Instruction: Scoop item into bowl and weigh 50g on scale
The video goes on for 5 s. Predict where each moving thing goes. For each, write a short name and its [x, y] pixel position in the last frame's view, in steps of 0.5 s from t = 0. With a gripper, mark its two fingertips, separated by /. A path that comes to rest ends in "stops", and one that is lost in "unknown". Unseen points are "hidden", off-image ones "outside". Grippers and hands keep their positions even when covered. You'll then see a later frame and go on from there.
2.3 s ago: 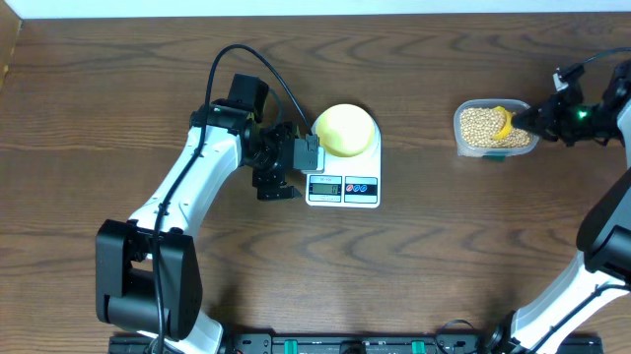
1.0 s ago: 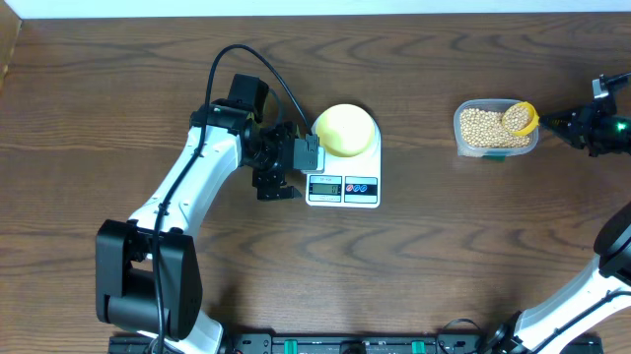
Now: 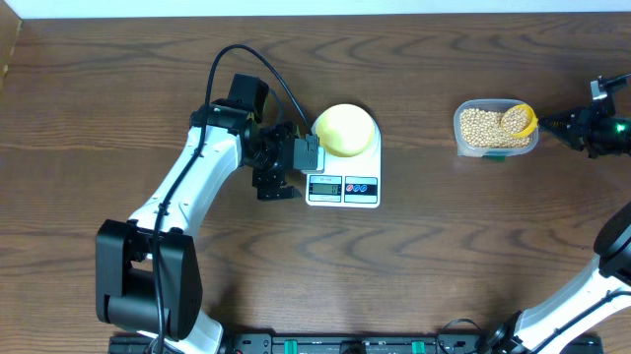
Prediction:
yellow scoop: [521, 120] [519, 117] [511, 108] [480, 99] [437, 98] [392, 101] [365, 112] [357, 118] stops
robot's right gripper: [541, 122]/[541, 122] [539, 118]/[539, 118] [537, 111]/[537, 111] [498, 101]/[498, 101] [456, 98]/[456, 98] [412, 99]/[412, 99] [380, 111]/[380, 111] [371, 116]/[371, 116] [374, 115]/[374, 115] [370, 115]/[370, 115] [367, 115]/[367, 115]

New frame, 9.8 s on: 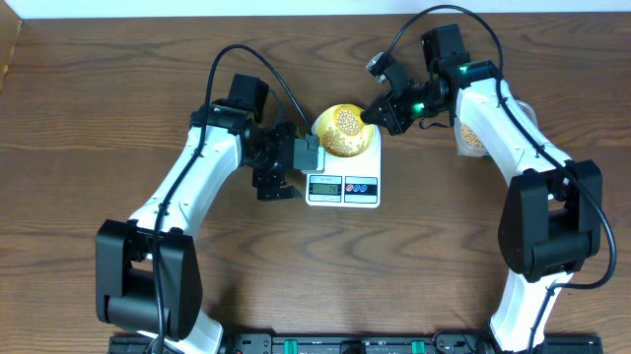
yellow scoop: [350, 119] [351, 113] [352, 107] [353, 108] [352, 109] [351, 98] [350, 86] [345, 90] [359, 87] [402, 86] [464, 100]
robot's right gripper: [363, 117]/[363, 117] [363, 117]/[363, 117] [366, 109]/[366, 109] [368, 109]/[368, 109] [365, 110]/[365, 110] [366, 104]/[366, 104] [373, 90]/[373, 90] [359, 97]/[359, 97] [366, 94]/[366, 94] [419, 77]/[419, 77] [485, 94]/[485, 94]

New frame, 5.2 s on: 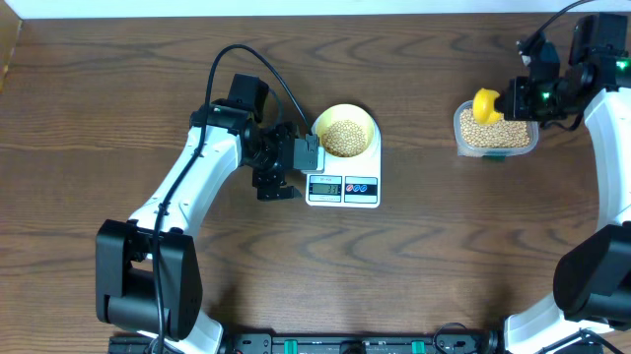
yellow scoop: [489, 106] [517, 120] [514, 118] [512, 115] [510, 113] [505, 109] [494, 105] [465, 103] [433, 105] [407, 110] [395, 113]
robot's right gripper: [497, 105]/[497, 105] [520, 115]/[520, 115] [497, 124]/[497, 124] [511, 122]/[511, 122] [526, 114]/[526, 114] [521, 111]/[521, 111] [517, 106]/[517, 106] [482, 104]/[482, 104] [449, 105]/[449, 105] [424, 109]/[424, 109] [411, 112]/[411, 112]

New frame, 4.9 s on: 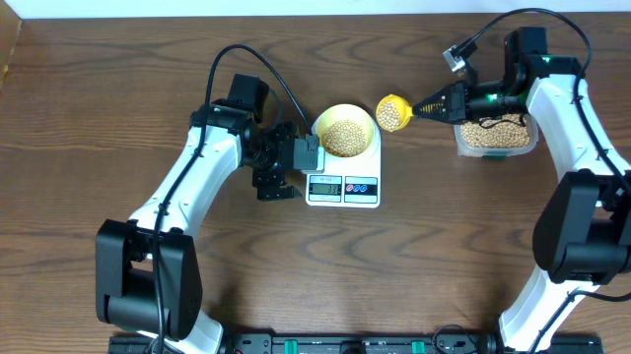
yellow scoop: [396, 112] [391, 114] [391, 114] [390, 114] [390, 114] [384, 115] [370, 118] [355, 122] [345, 126] [338, 124] [337, 117]
robot's right gripper: [414, 111]/[414, 111] [410, 112]/[410, 112] [408, 112]/[408, 112] [408, 112]/[408, 112] [408, 112]/[408, 112] [402, 113]/[402, 113] [386, 117]/[386, 117] [375, 119]/[375, 119] [361, 123]/[361, 123] [354, 124]/[354, 124] [354, 117]/[354, 117]

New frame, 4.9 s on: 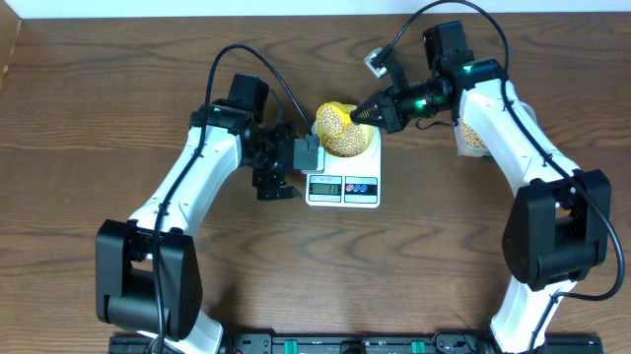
yellow scoop: [335, 118] [342, 113] [346, 108] [346, 108] [346, 107] [348, 106] [355, 103] [353, 103] stops
robot's right gripper: [353, 117]/[353, 117] [358, 113]/[358, 113] [361, 109]/[361, 109] [362, 109]/[362, 109] [362, 108]/[362, 108] [363, 108]/[363, 108] [371, 107]/[371, 107] [369, 106]/[369, 106] stops

